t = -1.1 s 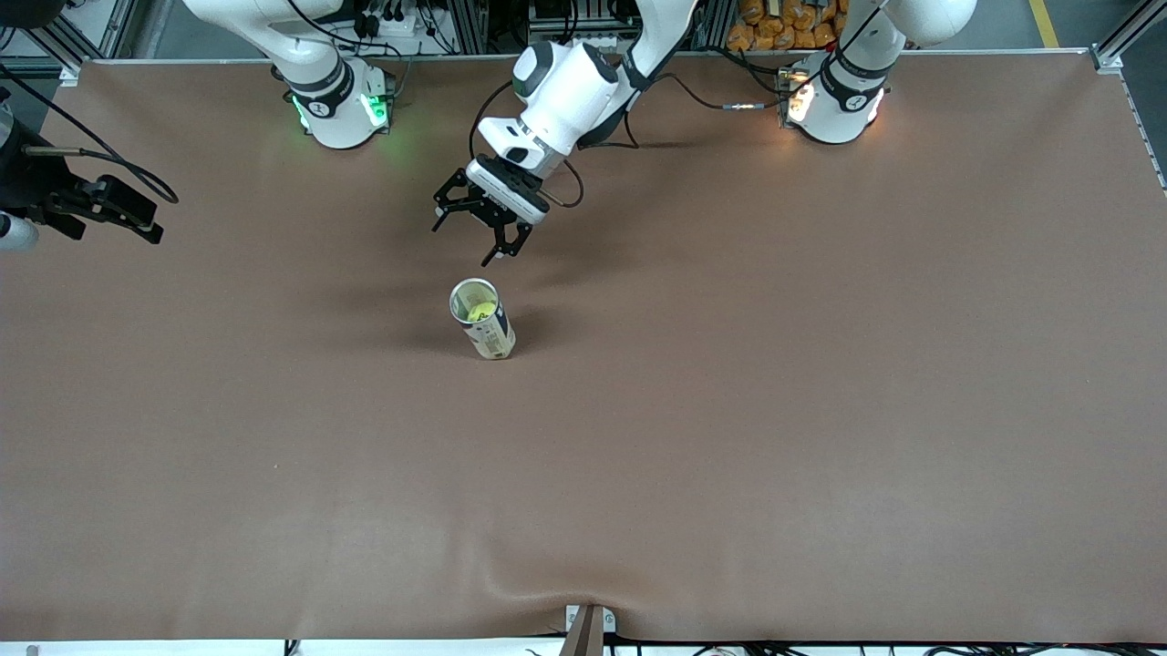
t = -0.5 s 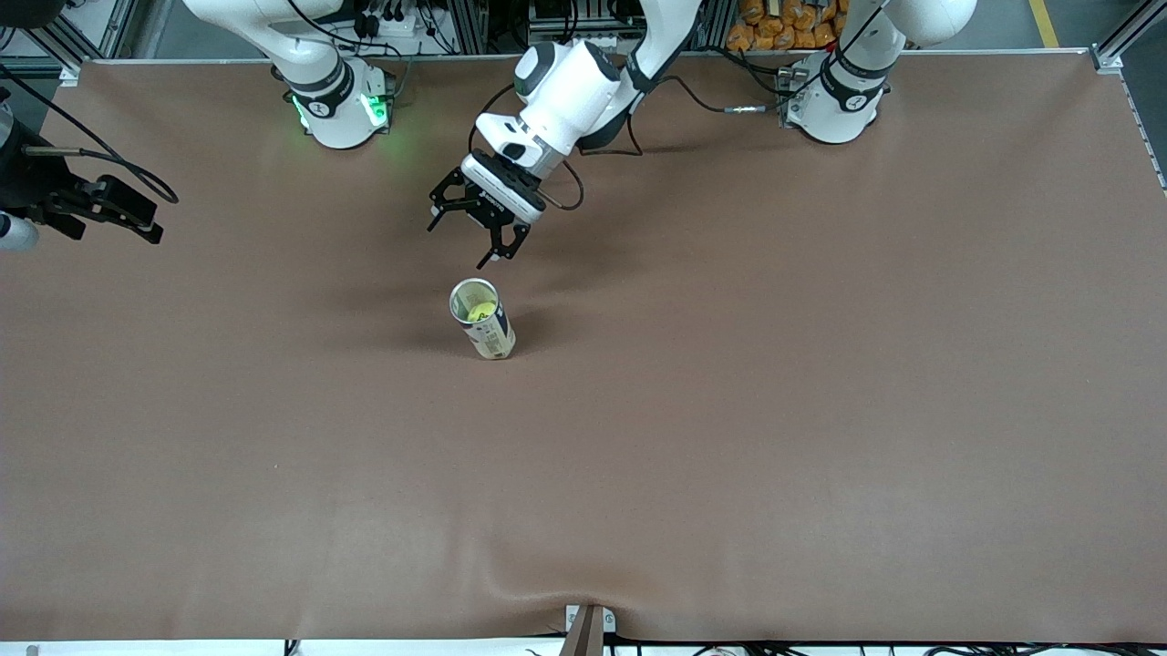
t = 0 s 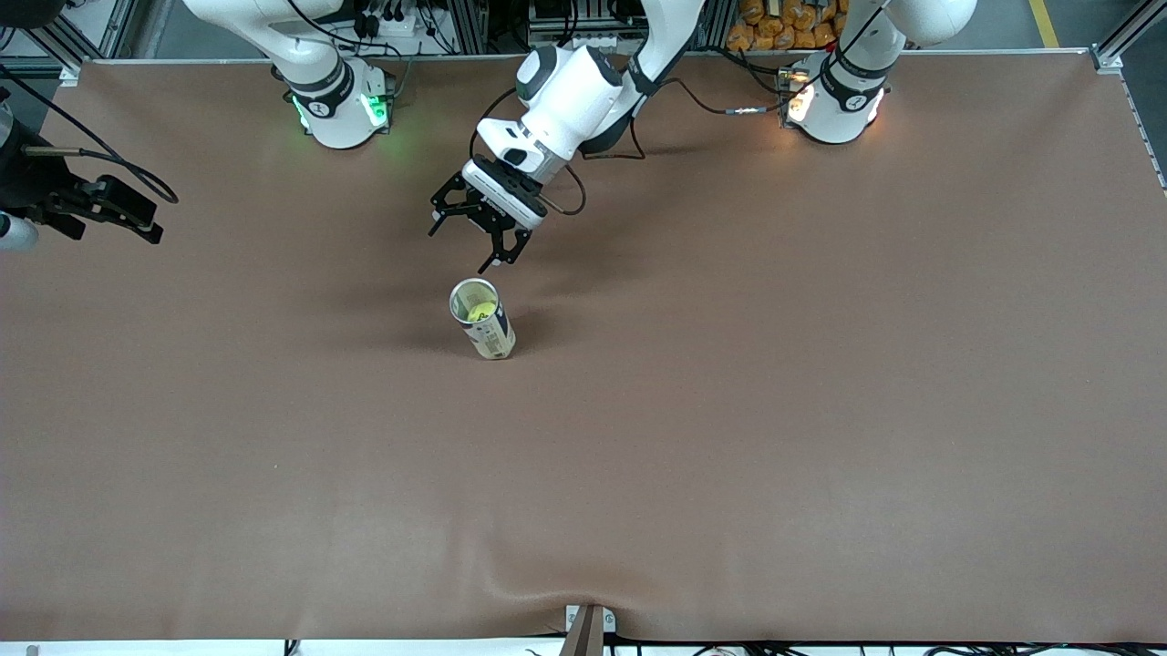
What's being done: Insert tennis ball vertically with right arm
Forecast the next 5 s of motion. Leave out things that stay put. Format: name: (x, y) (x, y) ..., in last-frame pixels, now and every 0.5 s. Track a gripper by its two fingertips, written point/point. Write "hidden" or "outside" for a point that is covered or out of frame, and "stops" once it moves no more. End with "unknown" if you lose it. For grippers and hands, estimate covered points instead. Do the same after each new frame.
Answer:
robot's left gripper: (431, 237)/(477, 271) (430, 236)/(475, 270) (424, 234)/(468, 271) (412, 218)/(459, 256) (474, 248)/(526, 278) (639, 306)/(700, 322) (810, 319)/(882, 321) (900, 310)/(976, 314) (924, 309)/(1002, 311) (953, 306)/(1026, 306) (972, 268)/(1048, 266)

